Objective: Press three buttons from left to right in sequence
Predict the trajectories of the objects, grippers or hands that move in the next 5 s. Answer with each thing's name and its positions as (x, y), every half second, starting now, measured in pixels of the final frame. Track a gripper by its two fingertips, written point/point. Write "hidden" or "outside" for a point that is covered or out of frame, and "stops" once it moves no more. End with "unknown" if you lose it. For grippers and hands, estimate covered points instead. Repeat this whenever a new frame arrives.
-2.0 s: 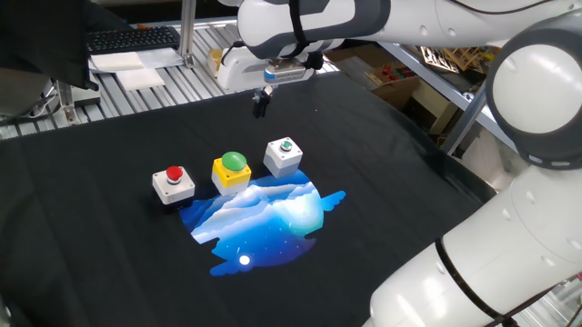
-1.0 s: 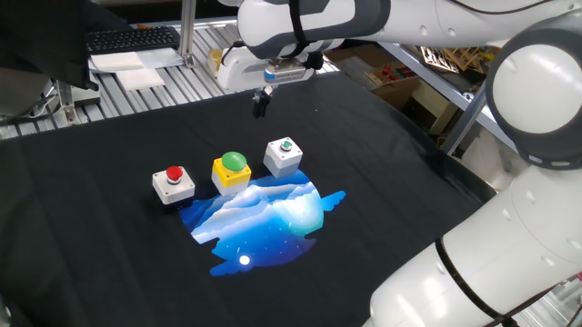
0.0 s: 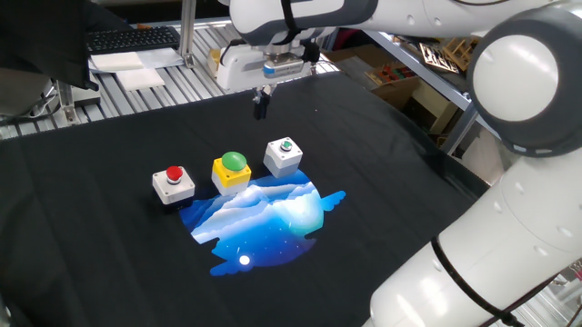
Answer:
gripper: (260, 119)/(260, 119) (259, 117)/(259, 117) (258, 115)/(258, 115) (261, 114)/(261, 114) (272, 112)/(272, 112) (282, 111)/(282, 111) (295, 113)/(295, 113) (303, 114)/(303, 114) stops

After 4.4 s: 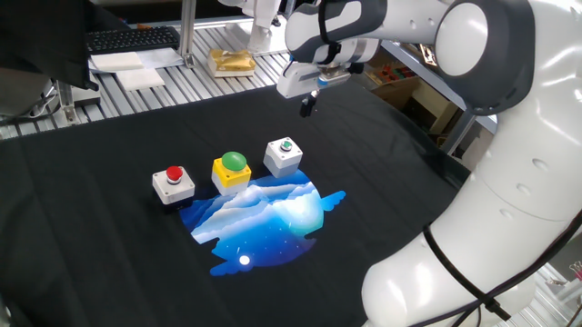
gripper: (305, 117)/(304, 117) (304, 116)/(304, 116) (306, 116)/(306, 116) (305, 119)/(305, 119) (302, 123)/(302, 123) (302, 123)/(302, 123) (302, 123)/(302, 123) (314, 122)/(287, 126) (311, 122)/(287, 129) (310, 129)/(289, 137) (314, 132)/(292, 139)

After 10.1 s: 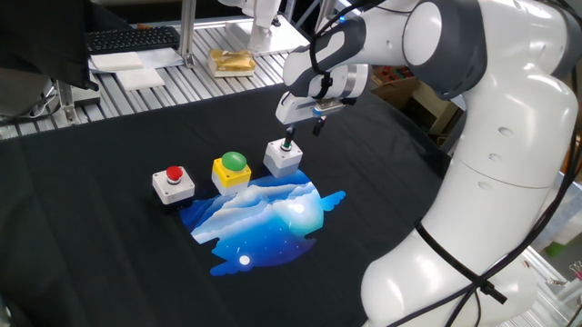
gripper: (313, 137)/(290, 144) (313, 136)/(289, 143) (313, 137)/(289, 145) (313, 138)/(289, 145) (313, 138)/(289, 145) (312, 139)/(289, 146) (312, 139)/(289, 146) (314, 134)/(290, 141) (313, 128)/(288, 136) (304, 130)/(279, 138) (294, 130)/(268, 139)

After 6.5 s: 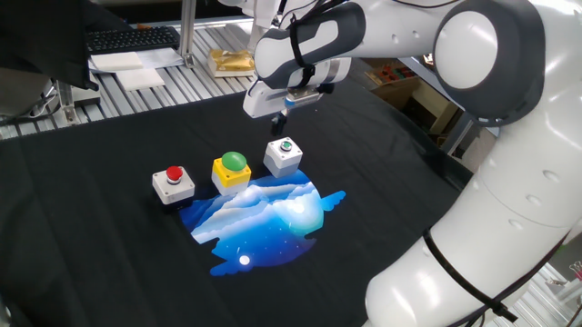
gripper: (294, 130)/(268, 139) (270, 141)/(270, 141) (256, 150)/(256, 150) (256, 151)/(256, 151) (256, 151)/(256, 151) (253, 149)/(253, 149) (244, 145)/(244, 145) (236, 149)/(236, 149) (234, 149)/(234, 149) (236, 154)/(236, 154) (237, 155)/(237, 155)

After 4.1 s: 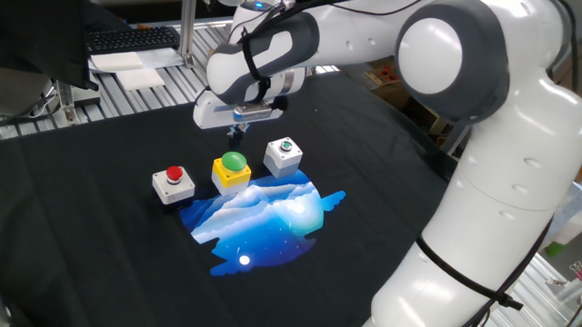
gripper: (234, 150)/(234, 150) (237, 154)/(237, 154) (236, 156)/(236, 156) (235, 158)/(235, 158) stops

